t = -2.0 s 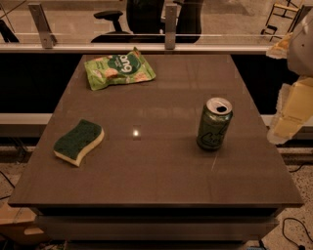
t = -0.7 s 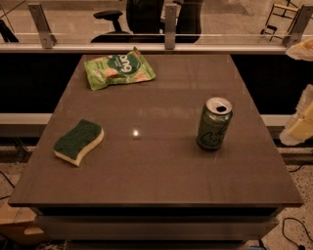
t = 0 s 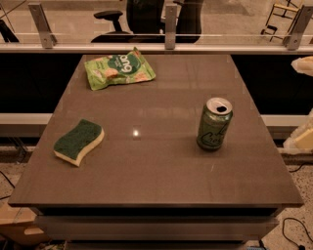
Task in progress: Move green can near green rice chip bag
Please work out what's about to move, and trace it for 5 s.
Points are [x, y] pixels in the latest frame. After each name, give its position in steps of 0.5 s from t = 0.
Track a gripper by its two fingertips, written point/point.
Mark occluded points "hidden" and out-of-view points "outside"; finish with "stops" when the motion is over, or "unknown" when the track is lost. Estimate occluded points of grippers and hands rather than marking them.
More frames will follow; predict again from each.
robot gripper: [286, 146]/[293, 64] [280, 150]/[292, 71] [264, 147]/[283, 74] [249, 146]/[270, 78] [235, 150]/[256, 85] [222, 154]/[243, 90] [210, 151]/[233, 90] [206, 144]/[229, 84] [201, 141]/[223, 82] [196, 136]/[215, 84] [191, 123]/[204, 90]

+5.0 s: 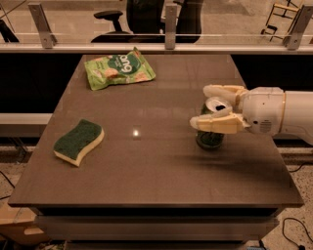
green soda can: [214, 124] [211, 123] [209, 123] [207, 118] [209, 110] [209, 98] [210, 81] [208, 65] [204, 57] [199, 57] [191, 58]
robot gripper: [191, 123]/[204, 90] [191, 118]/[201, 93] [192, 115]/[199, 95] [190, 110]/[196, 90] [192, 102]/[198, 82] [193, 90]/[199, 71] [194, 73]/[199, 55] [192, 57]/[196, 39] [189, 49]/[192, 32] [185, 48]/[188, 33] [178, 49]/[181, 34]

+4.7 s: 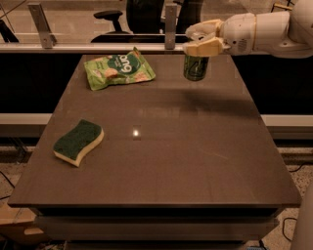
green soda can: [197, 57] [188, 58] [180, 60] [174, 61] [172, 62] [172, 62] [173, 60] [174, 60] [174, 63] [173, 65] [172, 65]
robot gripper: [184, 48]/[187, 33] [175, 49]/[178, 35] [167, 51]/[169, 37] [161, 52]/[163, 39] [159, 53]/[162, 40] [159, 53]/[162, 40] [161, 53]/[164, 39] [162, 53]/[165, 39] [161, 55]/[165, 42] [160, 57]/[164, 44] [159, 57]/[164, 44]

